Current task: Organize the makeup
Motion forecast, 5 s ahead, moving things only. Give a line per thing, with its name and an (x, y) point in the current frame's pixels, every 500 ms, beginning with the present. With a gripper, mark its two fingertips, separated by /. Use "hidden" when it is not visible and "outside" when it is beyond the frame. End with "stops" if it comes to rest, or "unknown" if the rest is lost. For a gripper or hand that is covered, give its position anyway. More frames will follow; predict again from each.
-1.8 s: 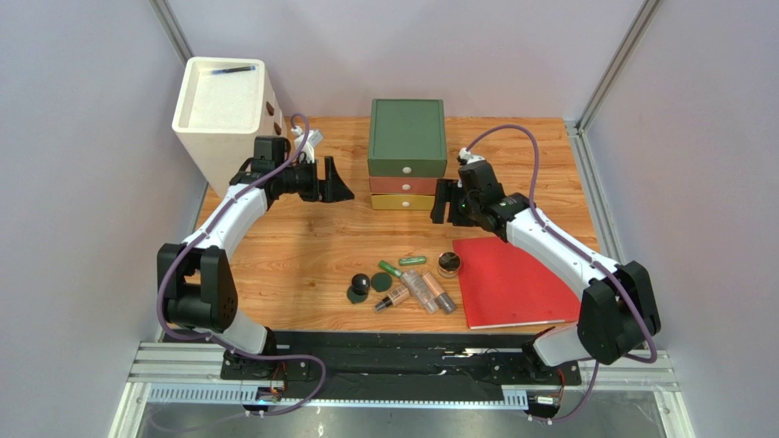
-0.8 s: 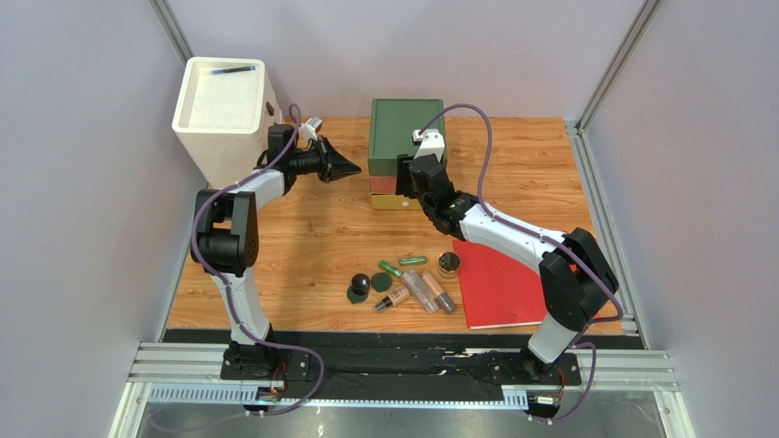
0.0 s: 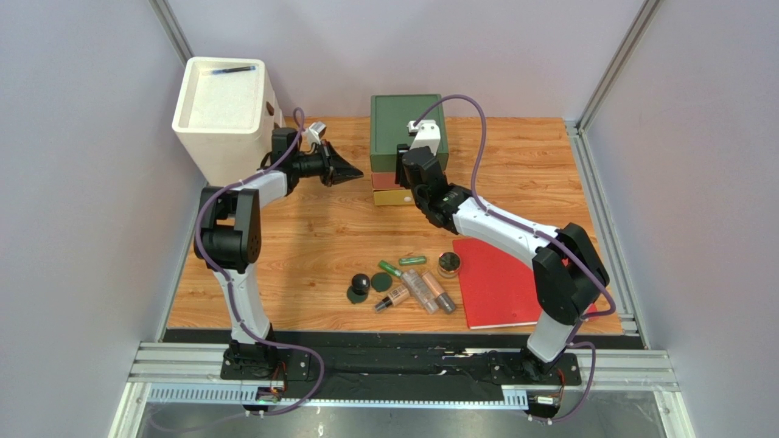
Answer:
green drawer: (409, 156) (409, 155) (411, 162) (413, 172) stops
clear bottle: (420, 292) (420, 292) (420, 292) (420, 292) (420, 292) (420, 292) (418, 292) (414, 290) (411, 290) (420, 288) (411, 244)
robot's left gripper: (364, 173)/(364, 173) (365, 174)/(365, 174) (365, 175)/(365, 175) (365, 174)/(365, 174) (365, 174)/(365, 174) (364, 177)/(365, 176) (364, 189)/(364, 189) stops
robot's right gripper: (403, 163)/(417, 163) (411, 165)/(412, 165) (415, 173)/(416, 173) (416, 190)/(417, 190) (410, 200)/(425, 199) (414, 231)/(435, 226) (411, 285)/(423, 277) (402, 285)/(411, 279) (398, 288)/(409, 281) (405, 287)/(414, 280) (397, 249)/(407, 241)

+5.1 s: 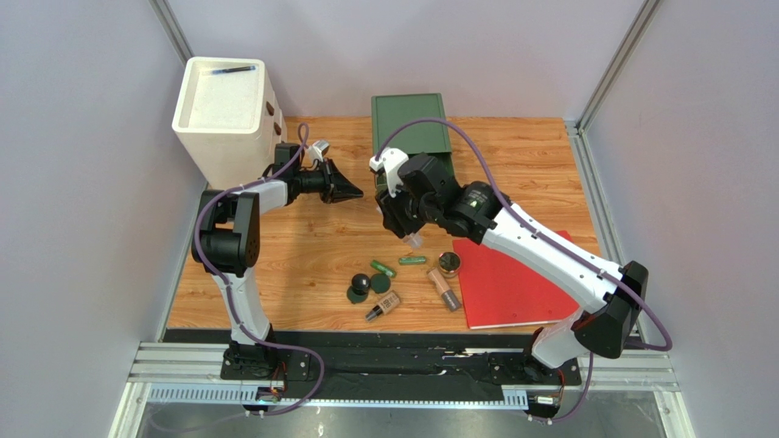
clear bottle: (407, 229) (410, 178) hidden hidden (416, 179) (416, 179) (416, 179) (416, 179) (416, 179) hidden (416, 179)
peach foundation bottle with grey cap: (444, 290) (444, 290) (444, 290) (444, 290) (444, 290) (444, 290) (444, 290) (444, 290) (435, 291) (418, 220) (412, 165)
robot's right gripper: (390, 223)/(400, 214) (405, 167)/(414, 155) (405, 158)/(413, 147) (403, 164)/(420, 143) (407, 147)/(437, 121) (425, 220)/(452, 200) (443, 293)/(462, 284) (439, 299)/(455, 293) (436, 302)/(441, 299) (422, 232)/(427, 226) (417, 165)/(423, 159)

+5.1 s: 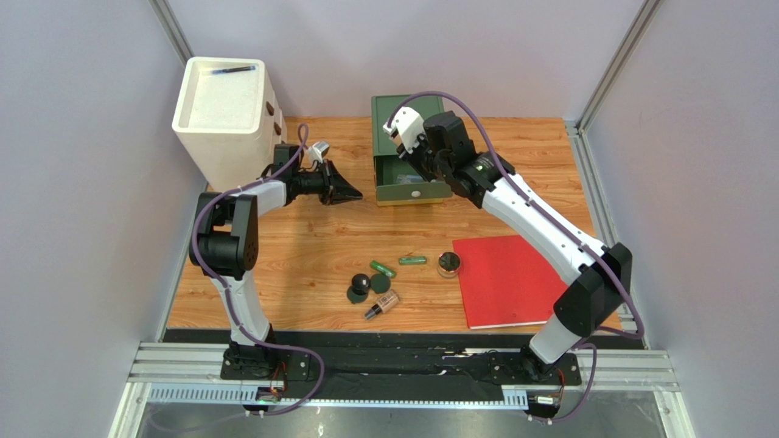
peach foundation bottle with grey cap: (411, 159) (413, 168) (420, 175) stops
small beige bottle with dark cap: (382, 305) (382, 305) (382, 305) (382, 305) (382, 305) (382, 305) (380, 304) (384, 301) (370, 239) (404, 177) (415, 176)
robot's right gripper: (416, 161)/(421, 155) (411, 165)/(424, 148) (412, 163)/(431, 143) (397, 275)/(403, 248) (391, 314)/(393, 286) (384, 317)/(386, 290) (384, 312)/(386, 294) (392, 312)/(395, 294) (375, 245)/(381, 224) (402, 163)/(415, 145) (403, 166)/(424, 143)

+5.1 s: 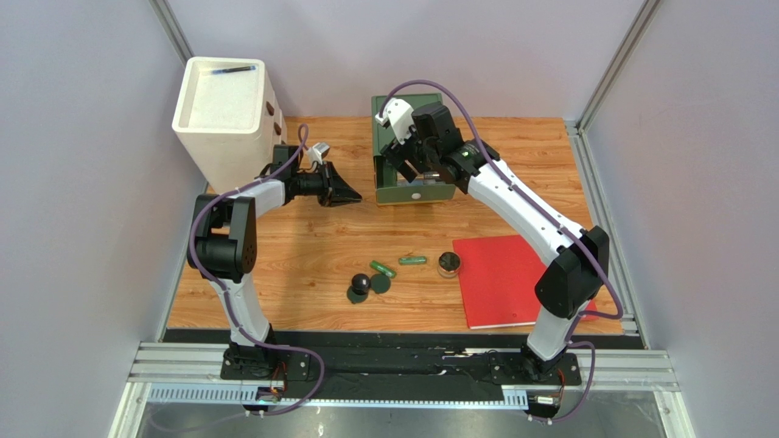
green drawer: (415, 178) (415, 178) (415, 177) (413, 172) (411, 155) stops
robot's left gripper: (361, 198)/(362, 197) (361, 194)/(362, 193) (361, 194)/(362, 193) (361, 194)/(362, 193) (361, 194)/(362, 193) (358, 175)/(359, 173) (370, 115)/(370, 115) (388, 127)/(388, 127) stops
robot's right gripper: (403, 164)/(424, 141) (419, 160)/(419, 160) (415, 219)/(415, 219) (417, 196)/(417, 196) (417, 165)/(417, 165) (419, 163)/(419, 163) (403, 196)/(423, 191) (396, 198)/(418, 194) (403, 192)/(425, 192) (404, 193)/(423, 202) (410, 186)/(417, 198)

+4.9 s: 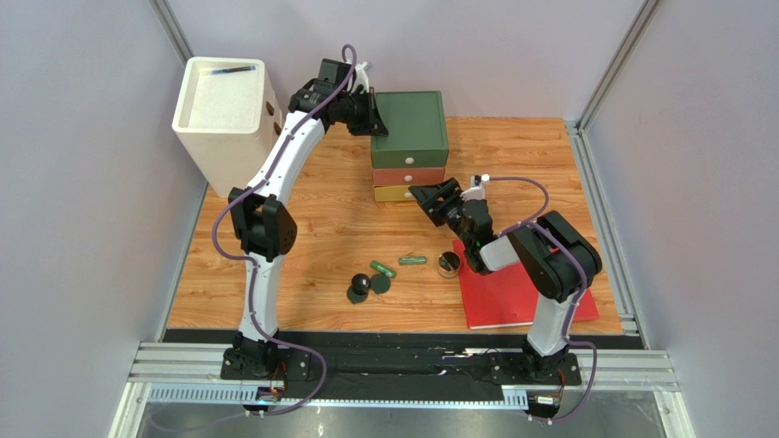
red drawer: (408, 173) (408, 173) (408, 173) (408, 173) (408, 173) (410, 181) (410, 189) stops
robot's right gripper: (410, 186)/(418, 199) (408, 176)/(411, 186) (406, 171)/(408, 179) (407, 172)/(408, 178) (408, 175)/(408, 178) (410, 185)/(411, 187) (409, 200)/(410, 202) (409, 203)/(422, 213) (427, 241)/(450, 241) (438, 269)/(462, 267) (444, 270)/(462, 268)

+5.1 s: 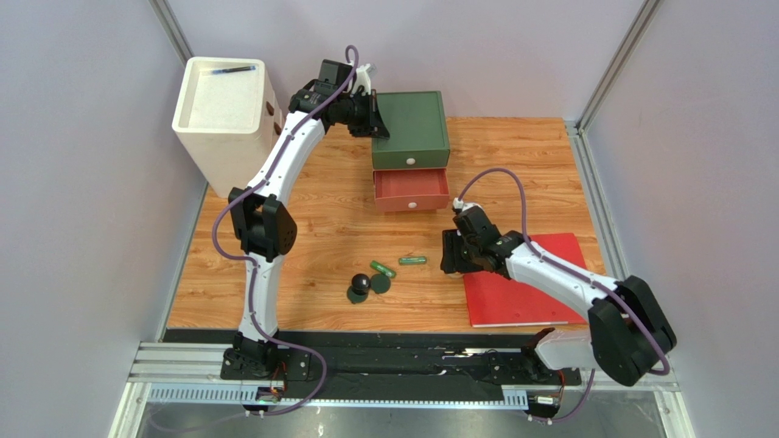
powder jar with shiny gold lid: (454, 264) hidden hidden hidden (431, 191) hidden (431, 191) stops
round black jar: (360, 283) (360, 283) (360, 283) (360, 283) (360, 283) (360, 283) (360, 283) (360, 283) (357, 282) (356, 271) (355, 260)
robot's right gripper: (445, 268)/(463, 266) (433, 211)/(452, 208) (426, 185)/(444, 183) (424, 183)/(442, 181) (425, 184)/(446, 182) (411, 170)/(445, 164) (367, 263)/(389, 240) (354, 288)/(372, 264) (352, 298)/(365, 279) (356, 294)/(363, 284) (356, 263)/(364, 253)

